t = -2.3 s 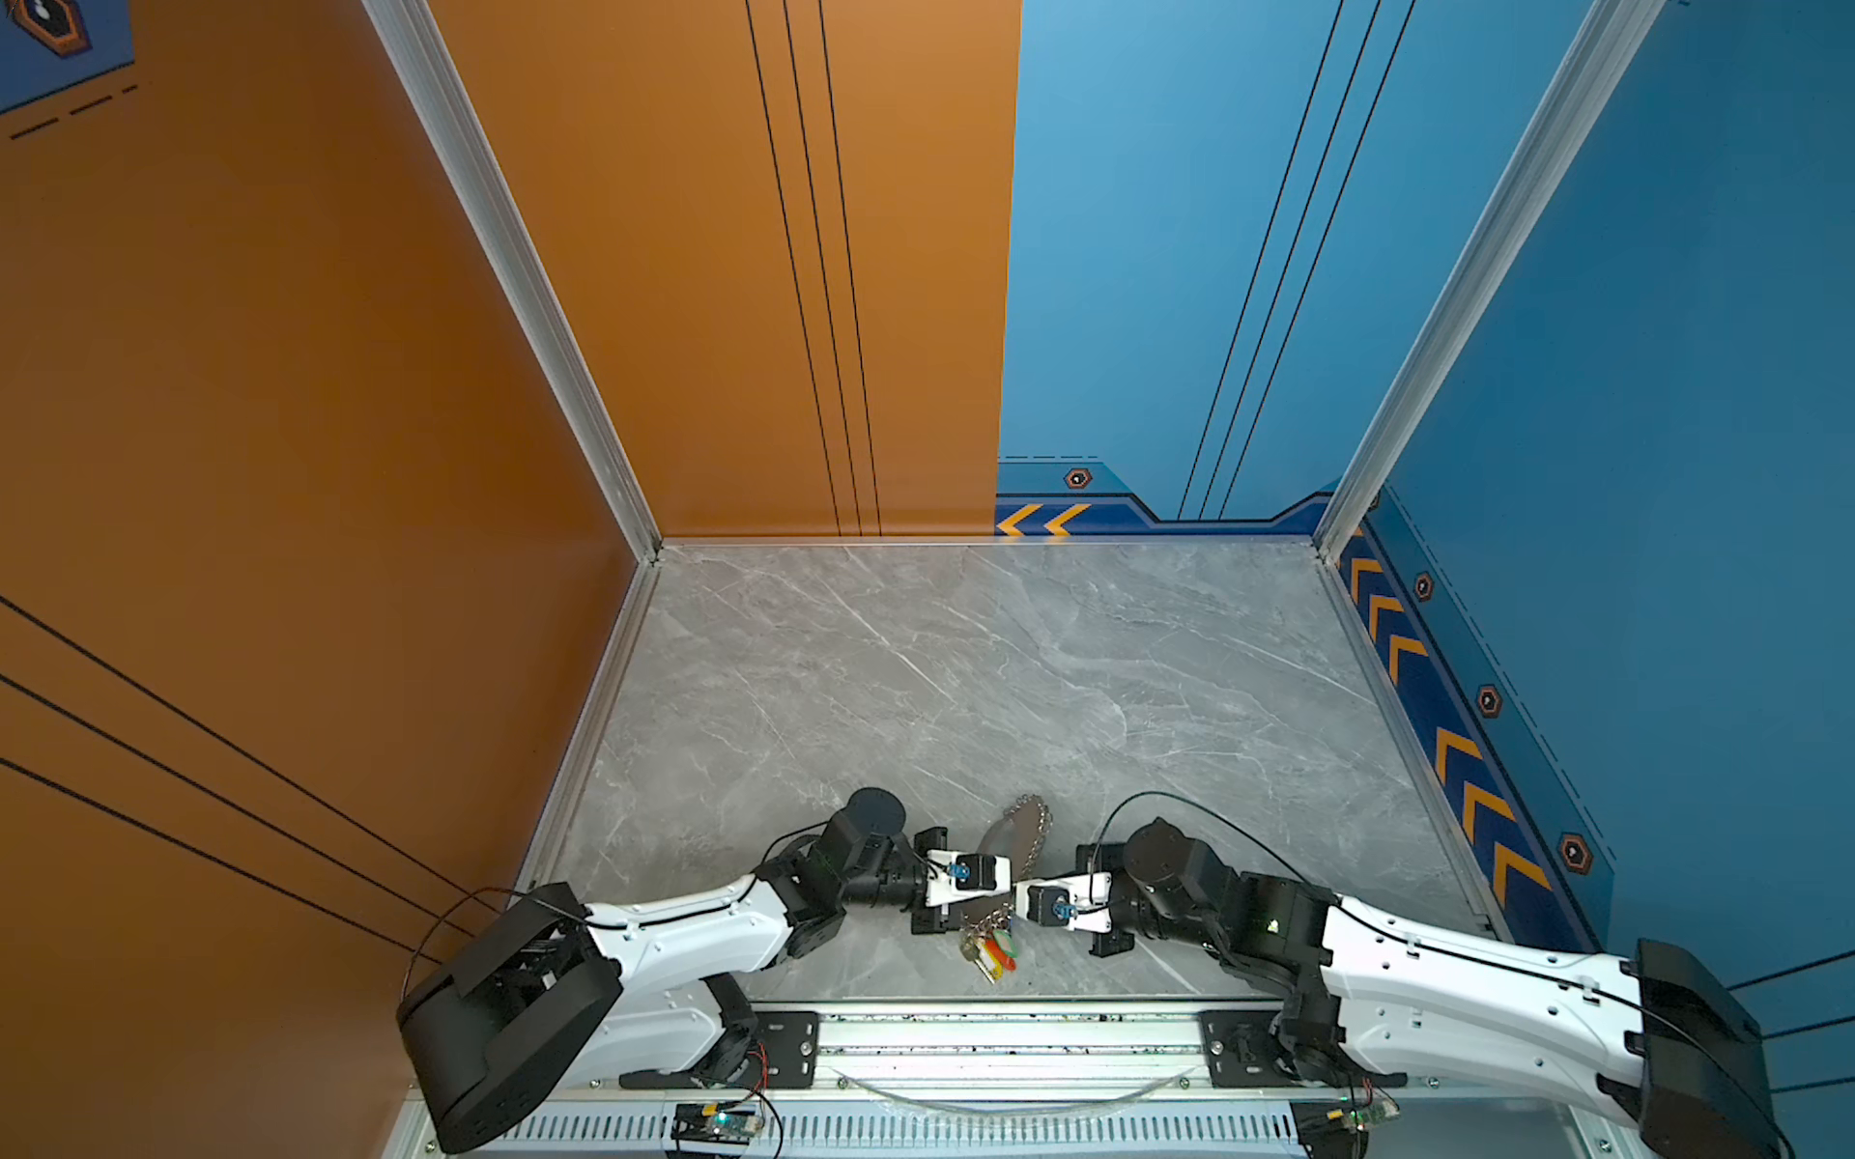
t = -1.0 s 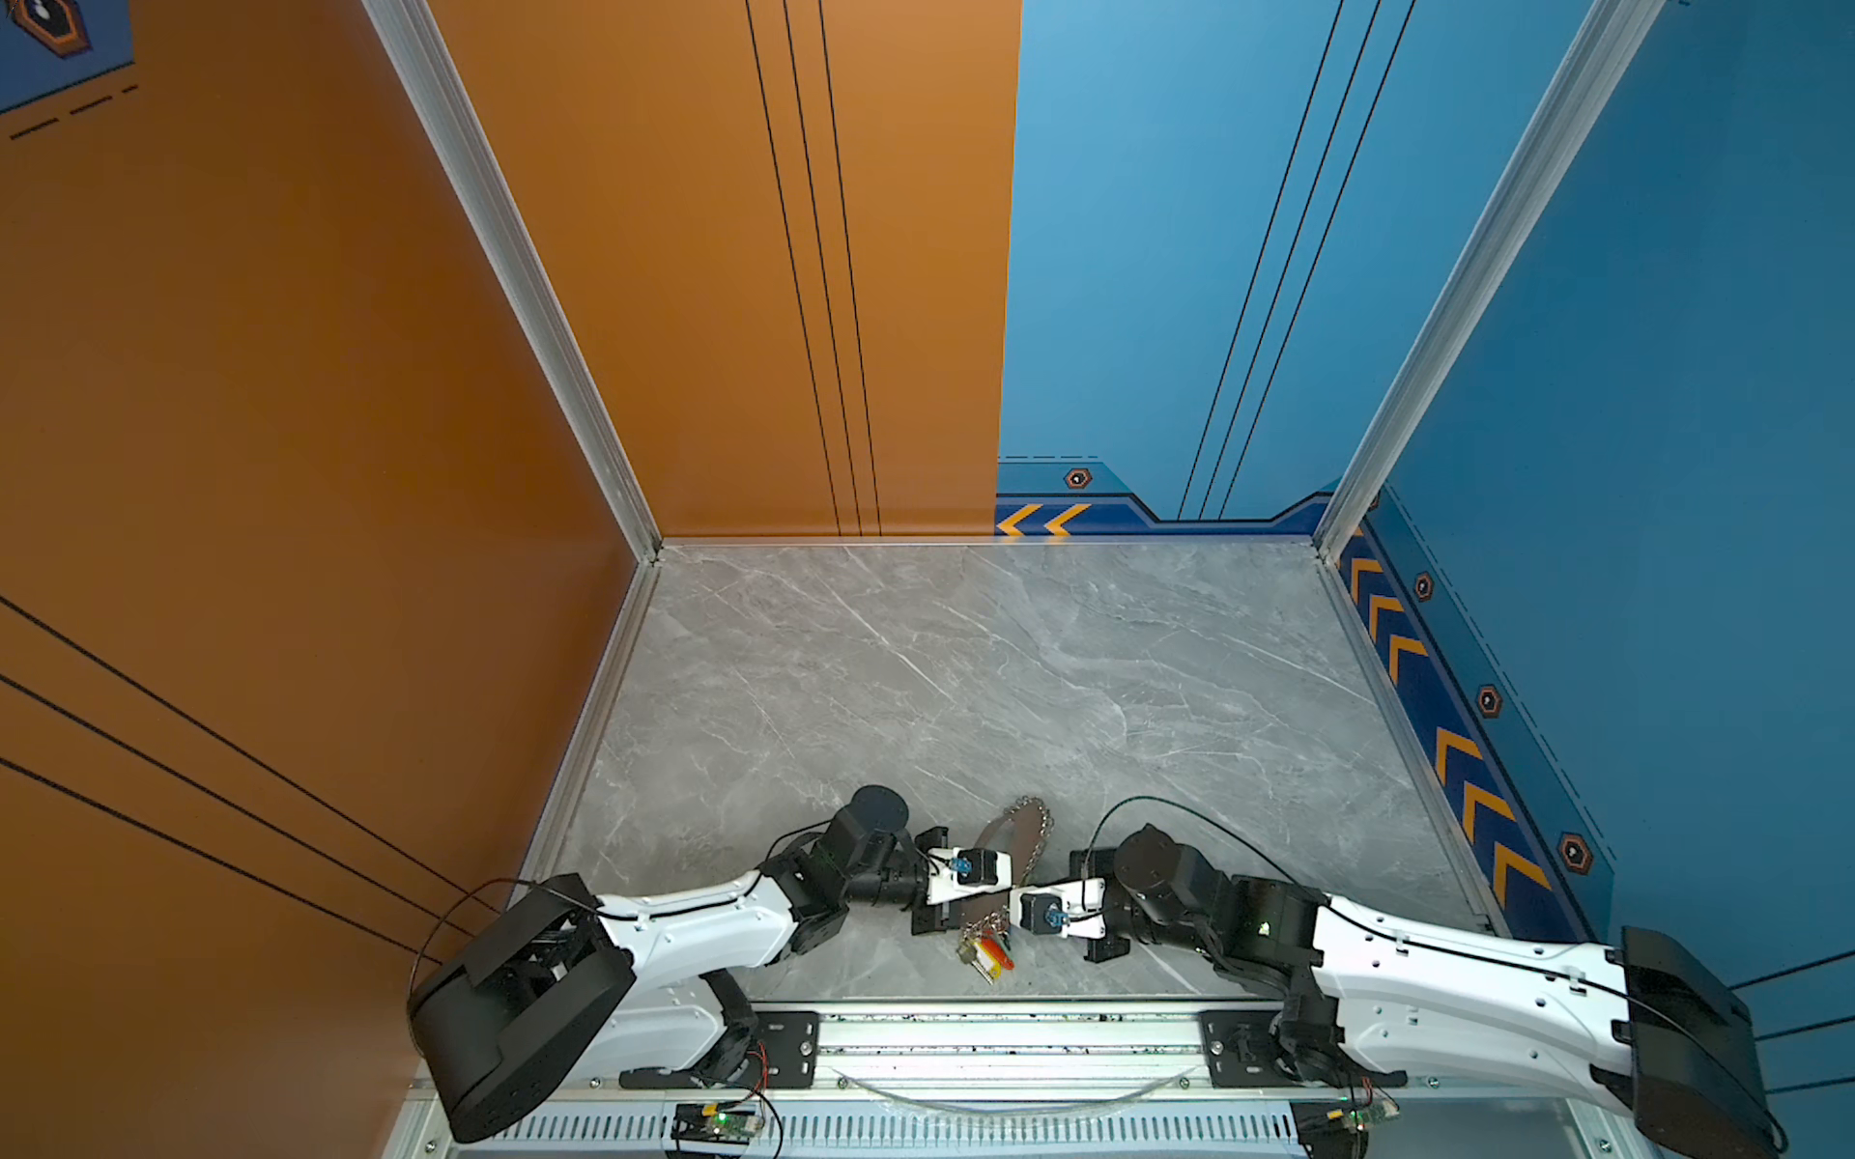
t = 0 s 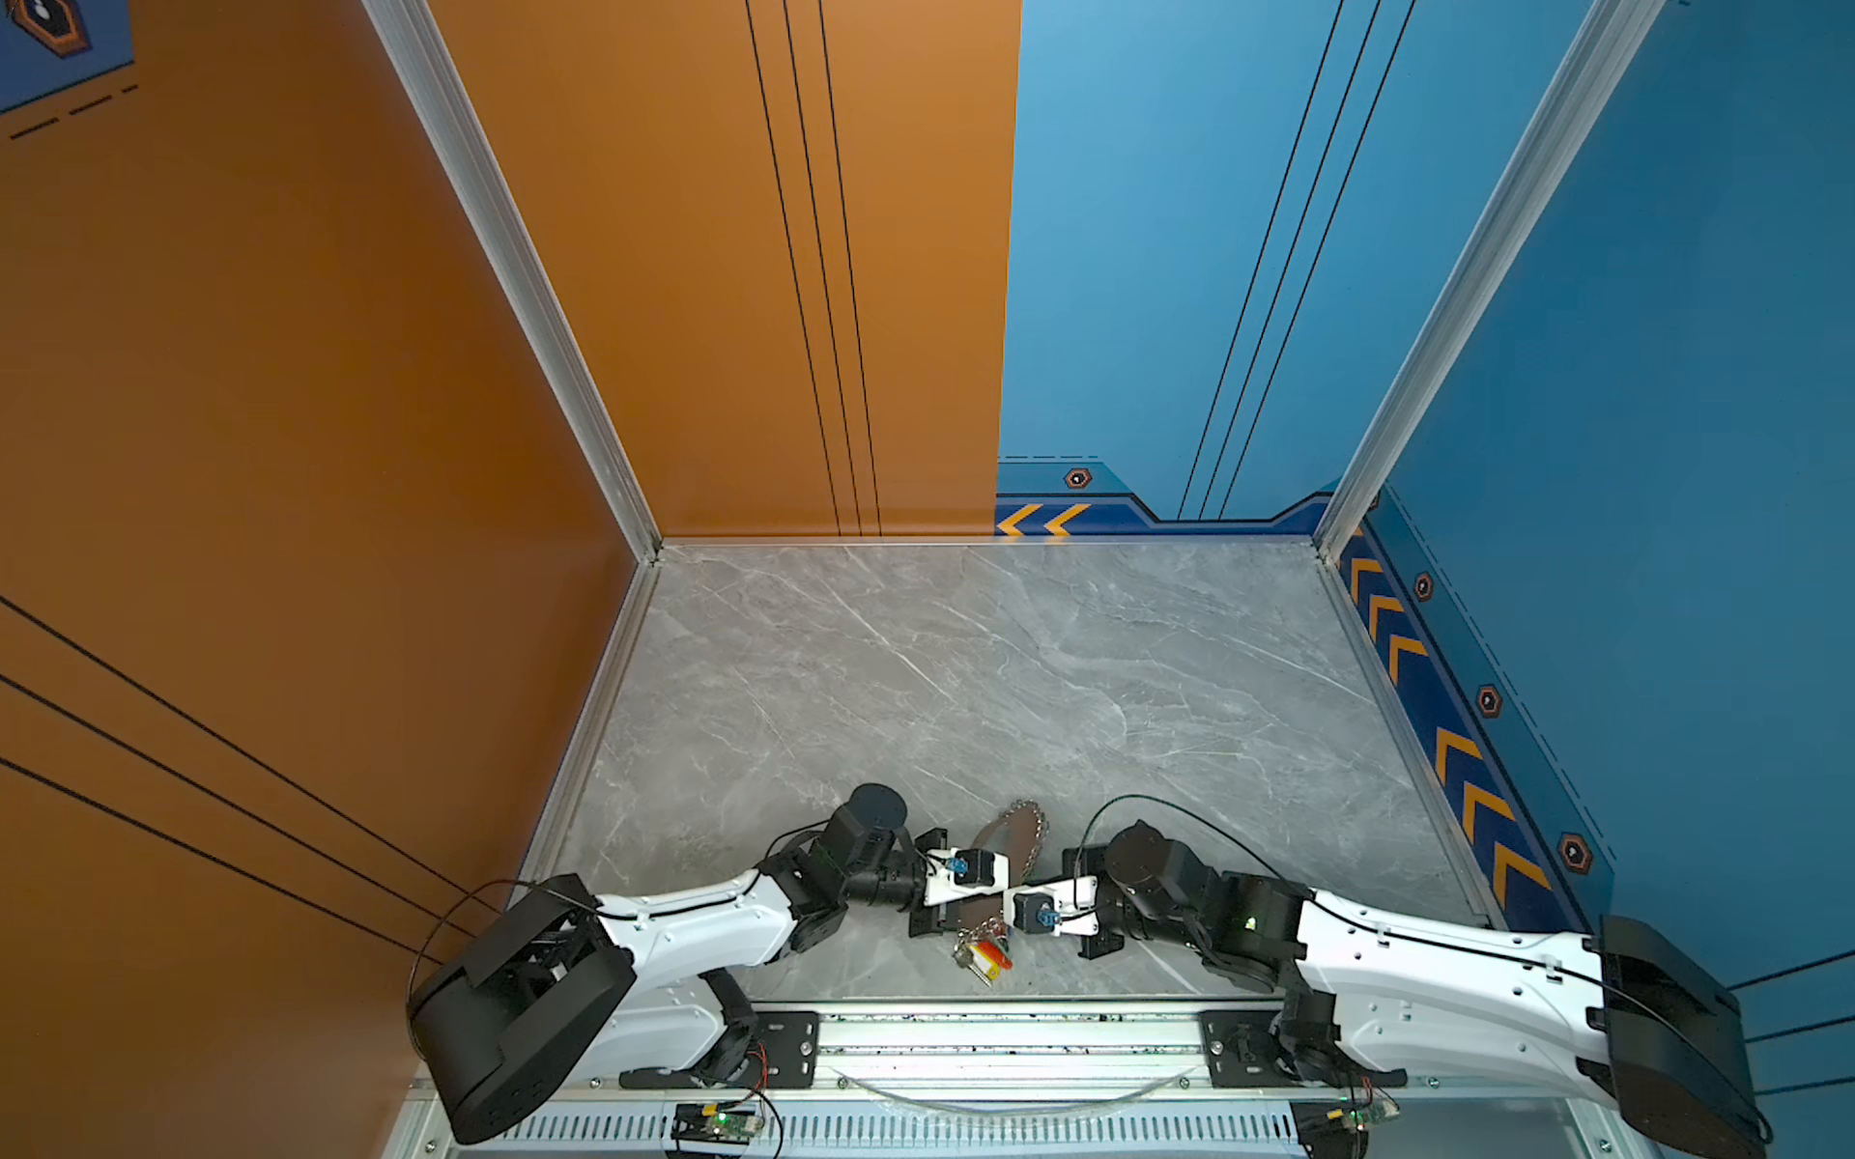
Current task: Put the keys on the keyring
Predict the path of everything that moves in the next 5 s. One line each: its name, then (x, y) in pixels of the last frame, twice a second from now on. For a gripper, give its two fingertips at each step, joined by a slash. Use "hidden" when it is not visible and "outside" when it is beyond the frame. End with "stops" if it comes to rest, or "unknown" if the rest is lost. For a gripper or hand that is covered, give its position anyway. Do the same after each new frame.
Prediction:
key with green tag: hidden hidden (1020, 858) (1018, 862) (1018, 862) (1016, 885) (1010, 923) (1009, 937) hidden hidden hidden
robot's right gripper: (1026, 888)/(1026, 886) (1023, 886)/(1023, 884) (1030, 876)/(1030, 874) (1035, 871)/(1035, 869) (1035, 869)/(1035, 867) (1046, 846)/(1047, 844) (1054, 851)/(1055, 849) (1041, 878)/(1042, 876) stops

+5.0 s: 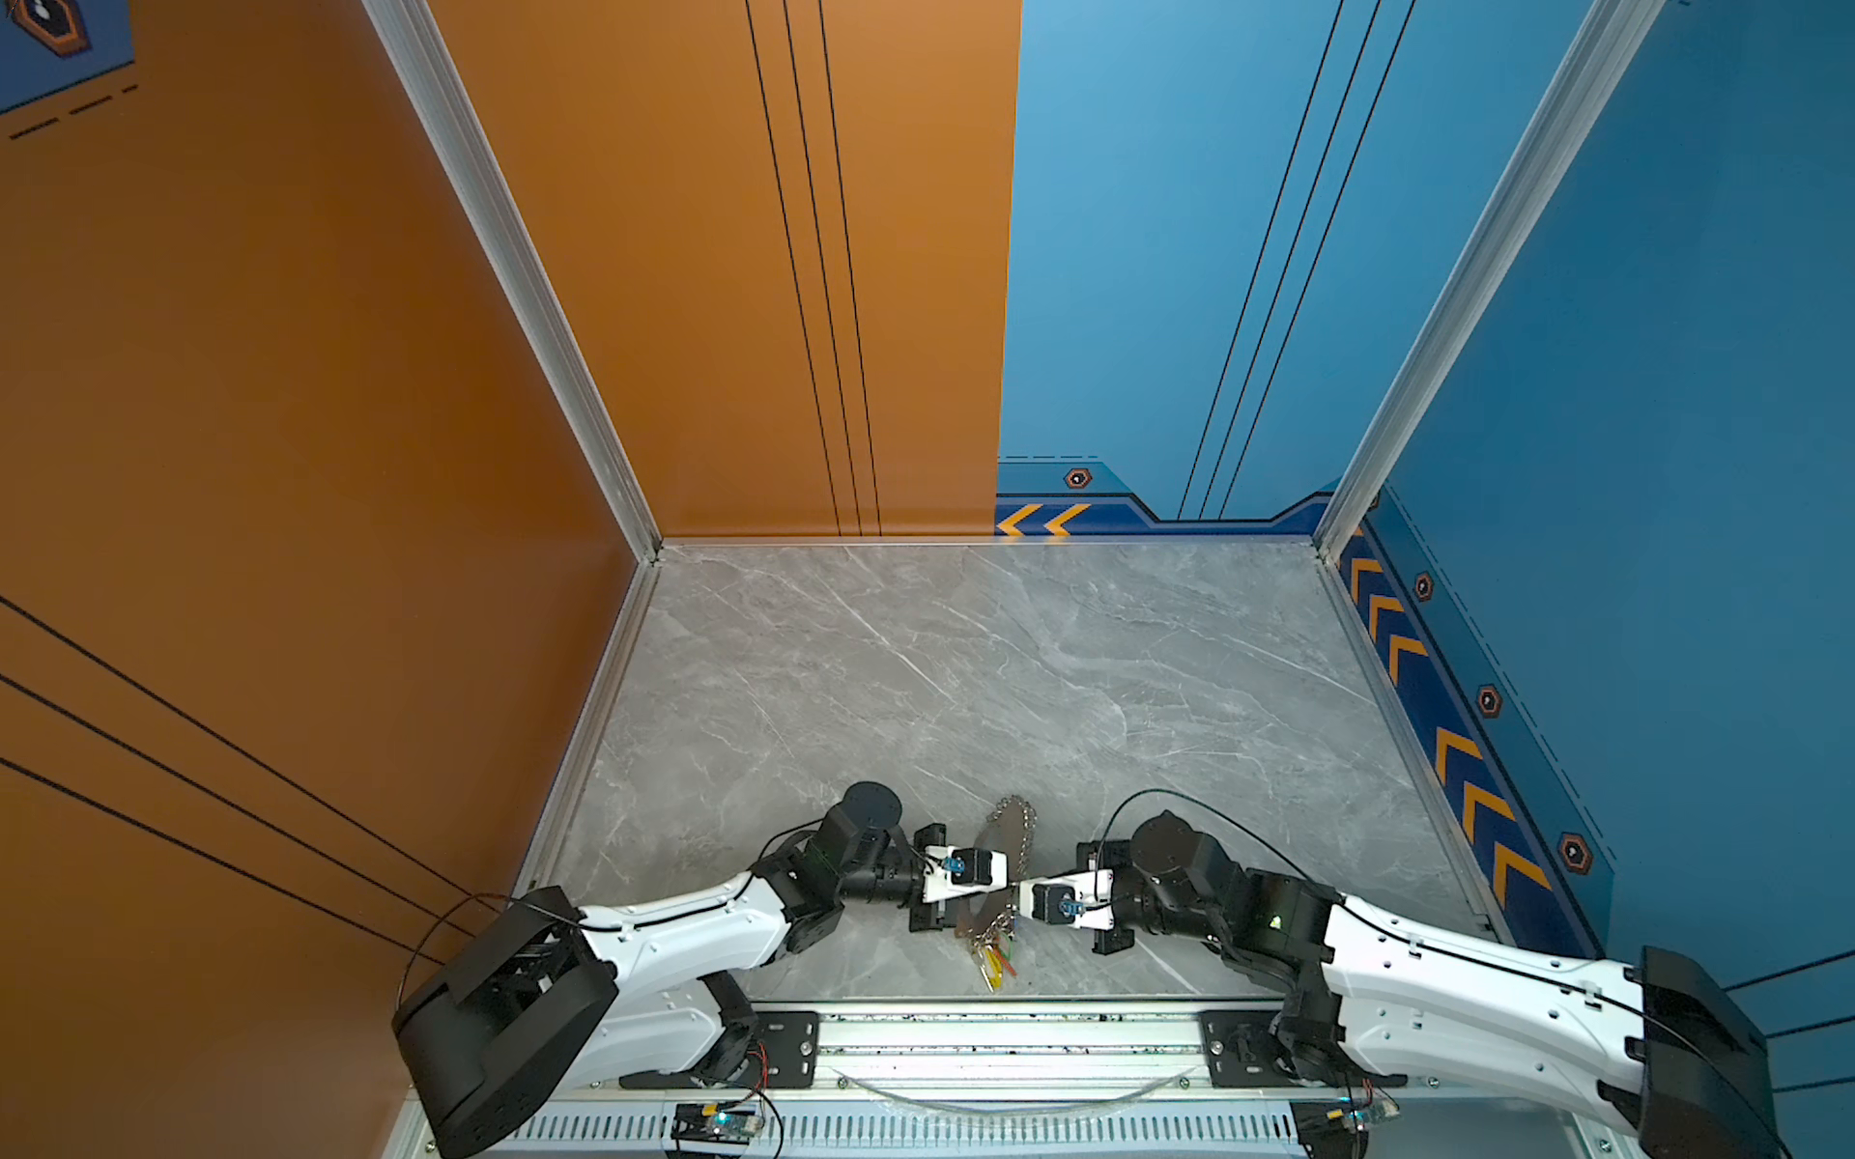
key with green tag: hidden hidden (1023, 861) (1025, 862) (1026, 863) (1018, 880) (1012, 872) hidden hidden hidden (1020, 939)
robot's right gripper: (1032, 885)/(1032, 883) (1030, 890)/(1030, 888) (1030, 888)/(1030, 886) (1028, 890)/(1028, 888) (1026, 892)/(1026, 890) (1022, 896)/(1022, 894) (1019, 893)/(1019, 891) (1018, 890)/(1018, 888) (1015, 889)/(1014, 878) (1010, 887)/(1010, 875) (1005, 868)/(1006, 849)

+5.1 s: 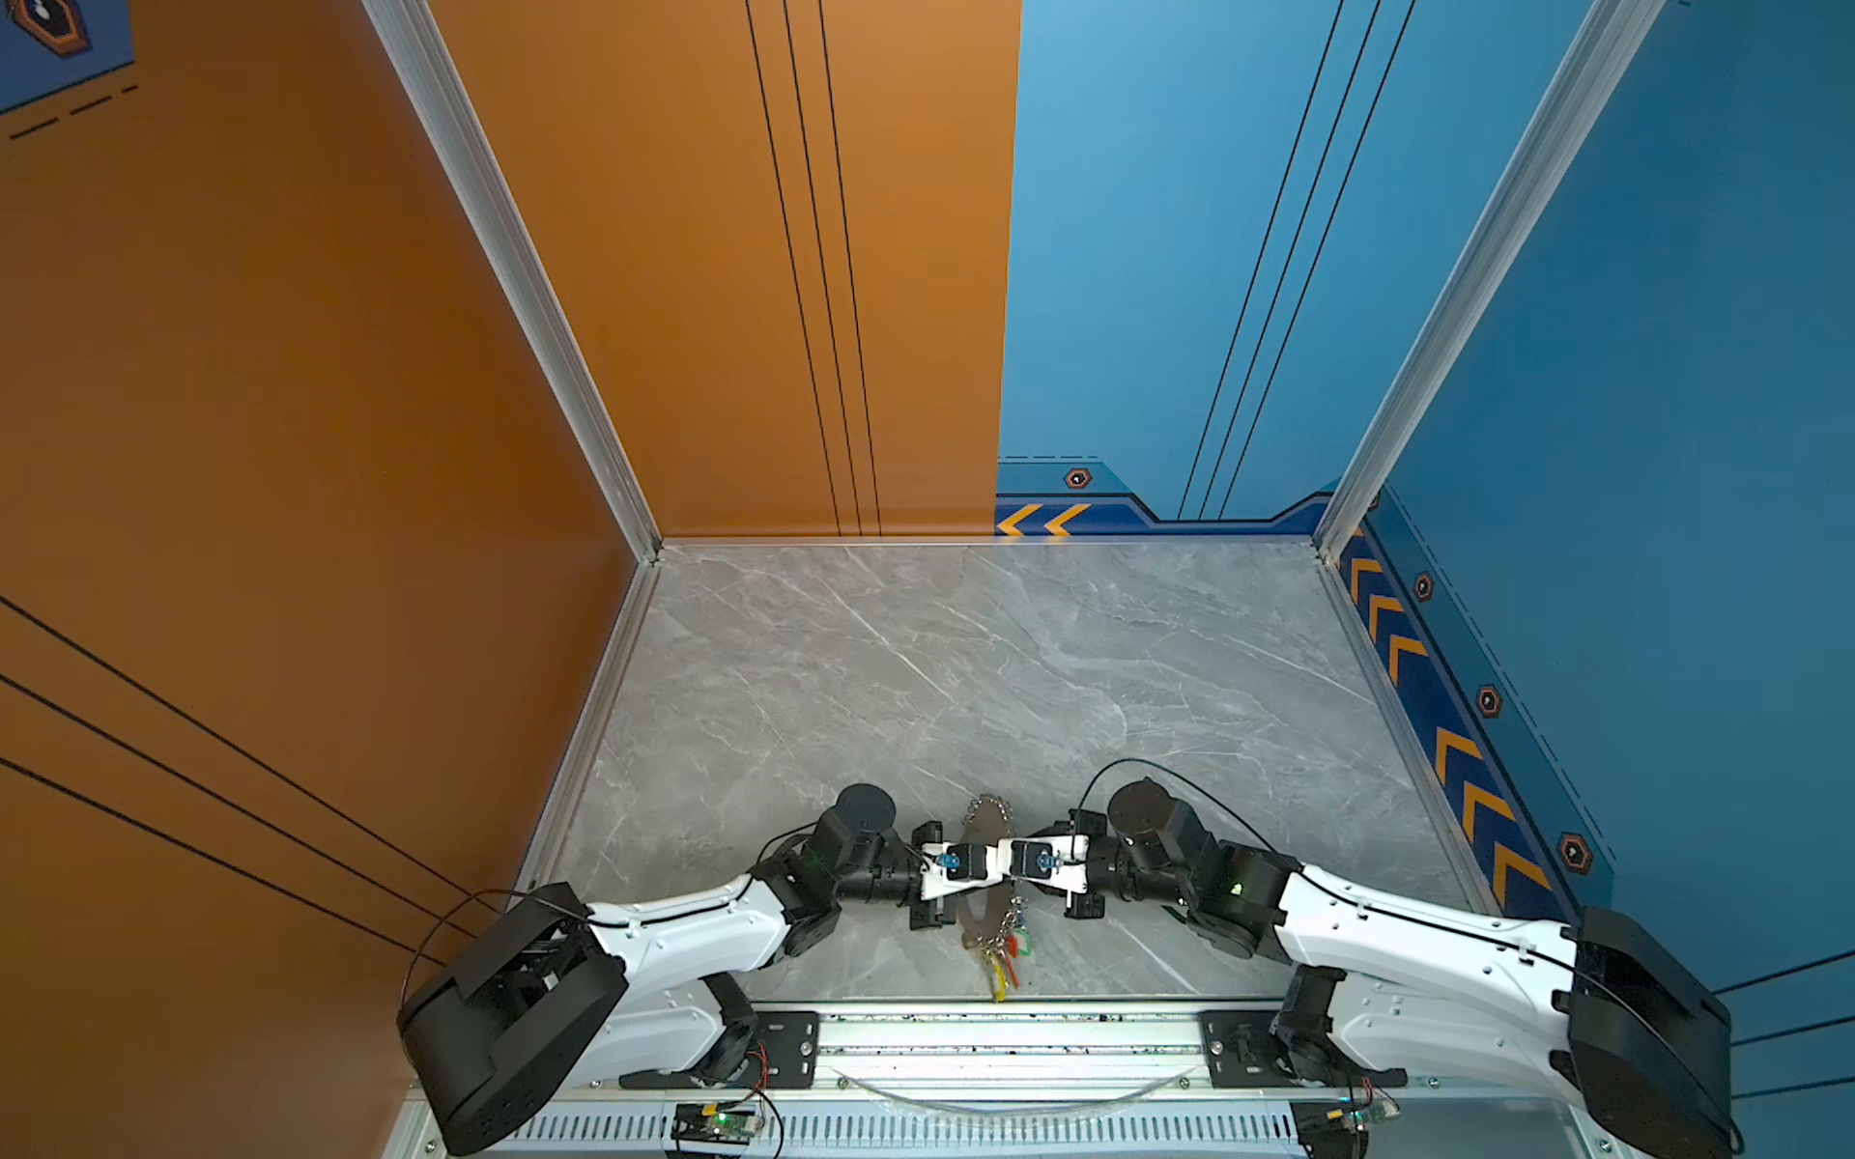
key with green tag: (1020, 939) (1042, 915) (1046, 912) (1046, 907) (1043, 911) (1038, 918) (1038, 919) (1036, 916) (1025, 902) (1012, 884) hidden
key with yellow tag: (997, 976) (1025, 960) (1035, 950) (1035, 947) (1034, 947) (1032, 947) (1032, 950) stops
key with red tag: (1009, 971) (1031, 948) (1038, 938) (1038, 936) (1038, 936) (1038, 939) (1038, 939) (1037, 939) stops
robot's left gripper: (1007, 878)/(1007, 879) (1009, 861)/(1009, 861) (1009, 856)/(1009, 857) (1008, 853)/(1008, 854) (1010, 860)/(1010, 861) (1011, 861)/(1011, 862) (1011, 863)/(1011, 863) (1010, 861)/(1010, 862) (1000, 843)/(1002, 854) (997, 835)/(1002, 863) (1010, 845)/(1012, 873)

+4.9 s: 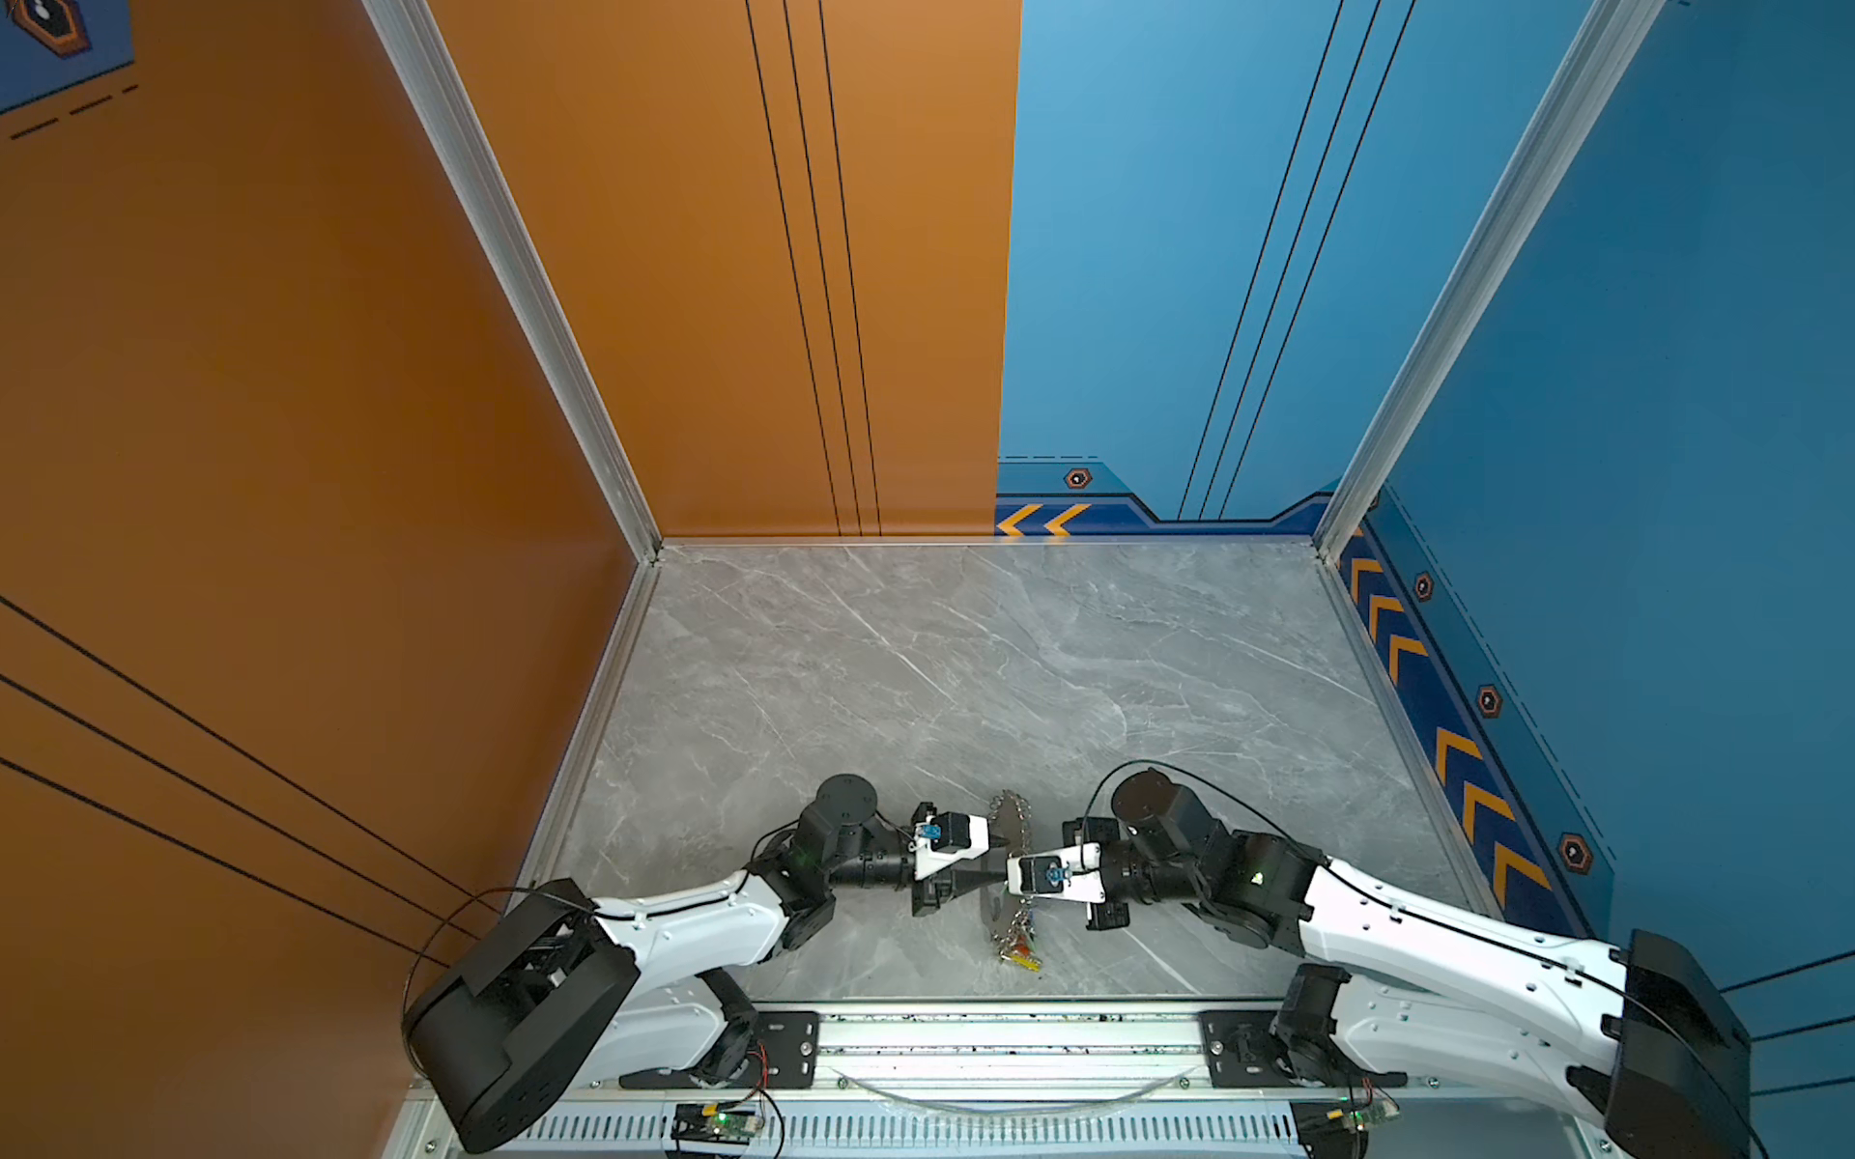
metal disc with keyrings: (1009, 872) (1006, 875) (1010, 871) (1015, 866) (1023, 861) (1023, 861) (1020, 863) (1020, 866) (1021, 864) (1029, 845) (1025, 825)
key with green tag: hidden hidden hidden (1055, 919) (1055, 916) hidden hidden hidden (1008, 879) (1026, 845) (1027, 832)
key with yellow tag: (1023, 959) (1020, 962) (1029, 960) (1039, 957) (1043, 951) (1041, 948) (1032, 950) (1030, 955) (1031, 953) (1035, 925) (1005, 898)
key with red tag: (1026, 947) (1023, 947) (1032, 946) (1042, 945) (1046, 939) (1044, 936) (1035, 939) (1030, 943) (1031, 942) (1042, 920) (1014, 898)
robot's left gripper: (1008, 844)/(1010, 873) (1014, 856)/(1014, 876) (1014, 866)/(1014, 871) (1016, 861)/(1016, 864) (1013, 852)/(1014, 863) (1009, 838)/(1011, 852) (1013, 846)/(1014, 863) (1014, 854)/(1015, 867) (1015, 862)/(1015, 863) (1013, 854)/(1013, 854) (1004, 822)/(1007, 836)
robot's right gripper: (1024, 876)/(1024, 874) (1024, 879)/(1024, 877) (1028, 873)/(1028, 871) (1033, 860)/(1033, 858) (1035, 852)/(1036, 850) (1034, 855)/(1034, 853) (1031, 861)/(1031, 859) (1029, 868)/(1029, 866) (1029, 865)/(1029, 863) (1035, 829)/(1036, 827) (1031, 821)/(1032, 819)

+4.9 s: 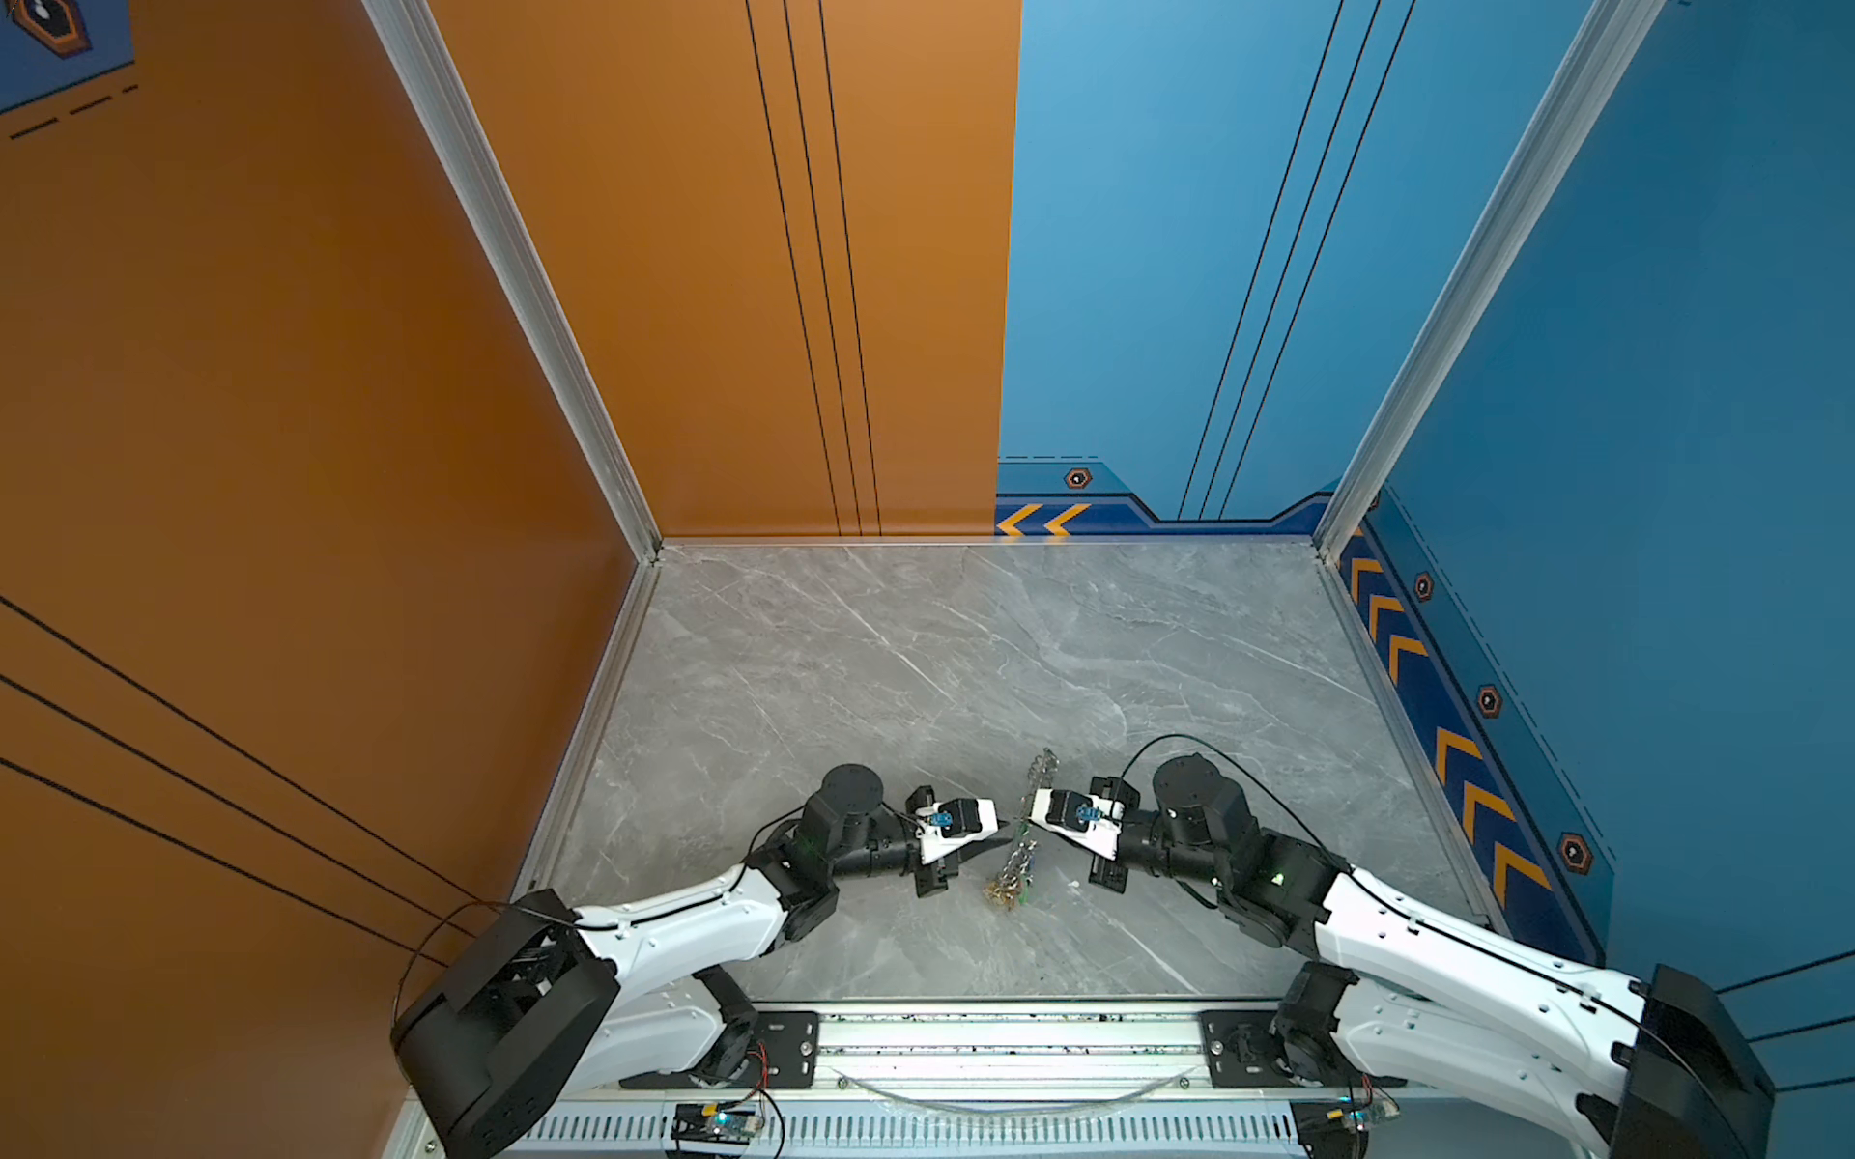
key with green tag: (1026, 823) (1031, 889) (1030, 909) (1025, 910) (1019, 908) (1014, 913) (1014, 913) (1014, 913) (1010, 903) (1003, 895) (1023, 898)
key with yellow tag: (1003, 895) (1017, 918) (1014, 926) (1007, 929) (1000, 928) (997, 933) (997, 933) (997, 933) (992, 922) (983, 916) (1006, 916)

